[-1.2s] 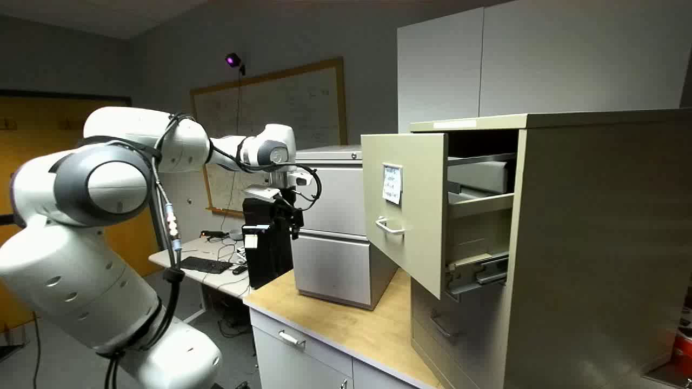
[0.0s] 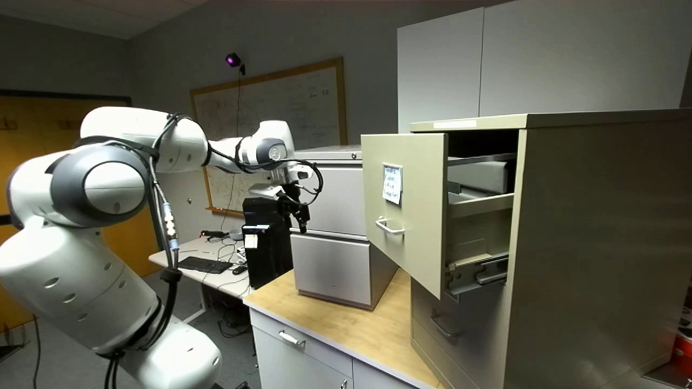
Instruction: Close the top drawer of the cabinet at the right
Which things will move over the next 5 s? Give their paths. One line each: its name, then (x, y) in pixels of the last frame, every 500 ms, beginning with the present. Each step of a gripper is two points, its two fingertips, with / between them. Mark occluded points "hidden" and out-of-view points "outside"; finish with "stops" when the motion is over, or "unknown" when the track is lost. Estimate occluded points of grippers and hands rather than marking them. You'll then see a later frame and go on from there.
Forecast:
beige metal drawer: (428, 210) (428, 210) (428, 210) (428, 210) (430, 209) (431, 209) (435, 208) (442, 205) (449, 203) (455, 201) (458, 199)
gripper: (303, 231)/(289, 227) (316, 224)/(312, 222) (343, 216)/(343, 216) (362, 210)/(362, 210) (368, 208)/(368, 207) (369, 207)/(369, 207) (375, 205)/(375, 205) (383, 202)/(383, 202) (394, 200)/(394, 200) (404, 198)/(404, 198) (410, 197)/(410, 197)

